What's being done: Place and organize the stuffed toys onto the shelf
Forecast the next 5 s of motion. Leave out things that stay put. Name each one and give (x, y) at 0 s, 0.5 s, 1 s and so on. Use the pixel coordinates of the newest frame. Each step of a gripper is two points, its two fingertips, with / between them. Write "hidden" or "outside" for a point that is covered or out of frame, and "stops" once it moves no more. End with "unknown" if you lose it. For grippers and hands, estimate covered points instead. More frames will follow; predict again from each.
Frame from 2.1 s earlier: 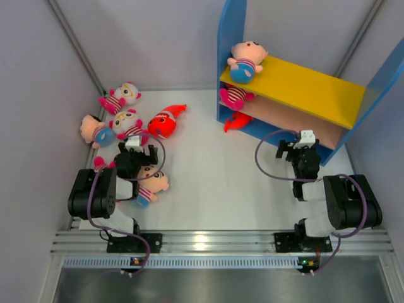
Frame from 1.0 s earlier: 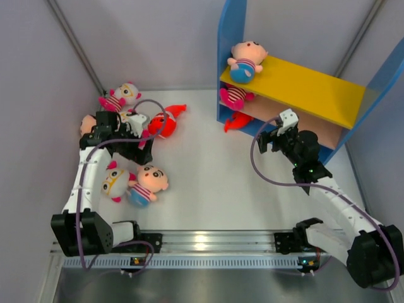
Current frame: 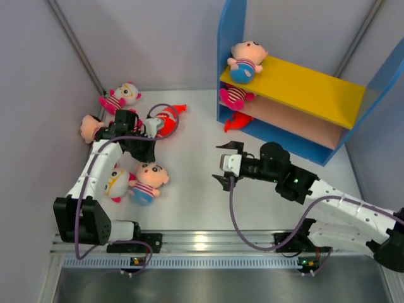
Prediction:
boy doll with blue pants: (148, 182) (151, 178) (155, 172) (158, 167) (162, 166) (196, 138) (277, 61) (287, 67) (292, 71) (290, 72) (289, 74)
robot's left gripper: (155, 160)/(155, 160) (141, 174)/(155, 182) (153, 164)/(153, 164) (157, 164)/(158, 165) (157, 164)/(160, 165) (144, 136)/(163, 144) (129, 144)/(150, 150) (130, 147)/(151, 154) (129, 147)/(150, 154) (129, 148)/(150, 154) (124, 153)/(145, 160)
robot's right gripper: (212, 174)/(216, 147) (197, 178)/(197, 152) (177, 193)/(169, 170) (166, 189)/(151, 179) (154, 179)/(153, 178) (188, 150)/(187, 148) (272, 62)/(273, 59) (281, 72)/(282, 70) (279, 96)/(290, 73) (284, 64)/(308, 43) (270, 80)/(292, 70)

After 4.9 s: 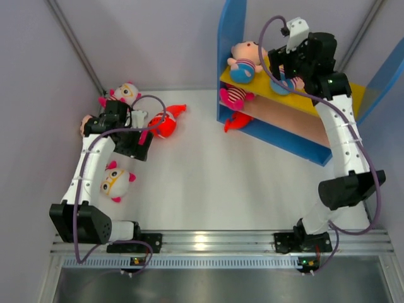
boy doll with blue pants: (290, 73) (284, 75) (278, 76) (274, 73) (274, 69) (276, 69) stops
boy doll with blue pants: (96, 131) (96, 131) (96, 131) (96, 131) hidden (97, 131) (97, 131) (124, 115) (162, 131) (167, 138) (218, 117)
robot's left gripper: (124, 152)/(146, 159) (124, 153)/(145, 160) (125, 156)/(146, 162) (124, 156)/(145, 162) (103, 148)/(124, 151) (92, 133)/(111, 136) (102, 137)/(103, 137) (113, 118)/(114, 118) (165, 142)/(165, 142) (167, 147)/(167, 147) (148, 128)/(164, 143)
robot's right gripper: (270, 67)/(293, 56) (277, 84)/(280, 82) (267, 83)/(268, 81) (268, 83)/(276, 73) (266, 82)/(281, 62) (270, 84)/(287, 61) (271, 88)/(289, 64) (238, 106)/(250, 76) (179, 152)/(180, 123) (168, 144)/(169, 139) (192, 116)/(192, 115)

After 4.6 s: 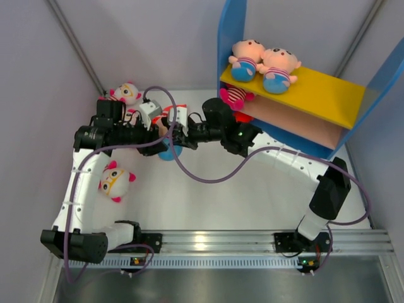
boy doll with blue pants: (167, 138) (237, 110) (307, 81) (313, 86) stops
robot's left gripper: (164, 144)/(168, 148) (143, 127)/(161, 142) (140, 129)/(159, 143) (141, 131)/(159, 145) (142, 131)/(160, 145) (143, 132)/(161, 145) (143, 132)/(161, 145) (143, 132)/(161, 145) (142, 136)/(160, 149) (141, 140)/(159, 153) (141, 140)/(159, 153)
robot's right gripper: (168, 142)/(168, 141) (220, 90)/(221, 89) (316, 68)/(317, 67) (315, 86)/(317, 86) (311, 82)/(314, 82) (316, 92)/(335, 92) (318, 99)/(336, 101) (325, 100)/(344, 104) (307, 87)/(328, 80) (306, 94)/(325, 91) (304, 94)/(320, 89)

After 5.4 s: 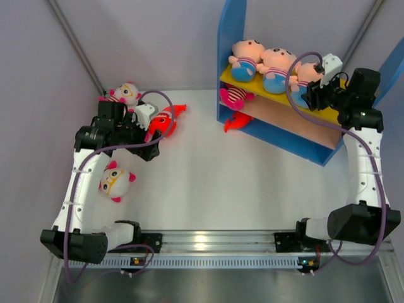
boy doll with blue pants: (308, 85) (308, 83) (311, 82) (314, 82) (315, 82) (319, 81) stops
red shark plush: (165, 122) (165, 122) (165, 122) (166, 121) (167, 119) (168, 136) (174, 168) (170, 173) (171, 179) (179, 178) (244, 159)
robot's left gripper: (141, 140)/(159, 153) (140, 140)/(159, 153) (140, 141)/(158, 153) (148, 125)/(166, 134) (162, 121)/(164, 122) (156, 139)/(157, 140) (158, 171)/(159, 173) (150, 169)/(149, 171) (152, 172)/(151, 174) (154, 159)/(151, 182) (143, 146)/(151, 170)
robot's right gripper: (302, 95)/(312, 89) (305, 93)/(318, 84) (301, 93)/(320, 80) (302, 90)/(325, 73) (296, 98)/(317, 81) (257, 122)/(269, 99) (216, 130)/(223, 116) (187, 161)/(197, 148) (171, 180)/(176, 170) (182, 175)/(183, 174) (254, 162)/(254, 162)

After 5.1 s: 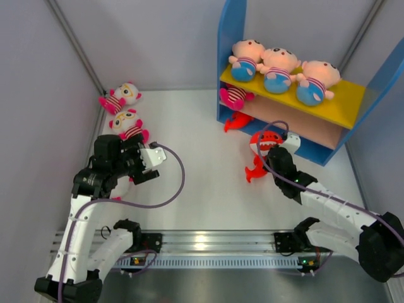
red shark plush: (264, 153) (269, 143) (266, 138) (268, 141) (271, 142) (266, 140) (267, 139) (271, 136) (274, 133) (276, 134) (278, 134)
robot's left gripper: (141, 145)/(151, 169) (137, 144)/(150, 166) (136, 143)/(149, 165) (135, 143)/(149, 165) (135, 143)/(149, 165) (136, 143)/(149, 165) (135, 143)/(149, 165) (135, 143)/(149, 165) (134, 143)/(148, 165) (127, 147)/(142, 163) (125, 140)/(140, 152)
robot's right gripper: (267, 156)/(268, 157) (274, 141)/(275, 141) (265, 136)/(277, 142) (257, 146)/(268, 152) (257, 147)/(270, 154) (260, 147)/(274, 155) (264, 155)/(266, 156) (268, 144)/(268, 145) (265, 135)/(271, 140) (262, 125)/(277, 134) (262, 128)/(278, 134)

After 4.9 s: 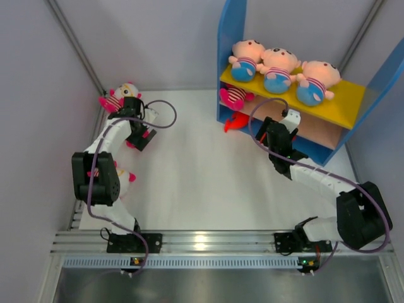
pink and white striped plush: (129, 128) (138, 129) (150, 135) (167, 152) (165, 153) (165, 153) (200, 154) (258, 119) (267, 116) (270, 115) (273, 114)
robot's left gripper: (124, 136)/(140, 148) (133, 142)/(133, 142) (147, 142)/(148, 143) (155, 165)/(156, 167) (155, 166)/(156, 168) (155, 167)/(156, 169) (147, 155)/(158, 174) stops
robot's right gripper: (261, 129)/(278, 135) (263, 129)/(280, 134) (236, 132)/(251, 123) (176, 163)/(180, 145) (159, 161)/(163, 145) (157, 158)/(159, 153) (204, 147)/(206, 144) (258, 114)/(261, 112) (264, 122)/(268, 120) (265, 113)/(269, 111) (274, 116)/(287, 113)

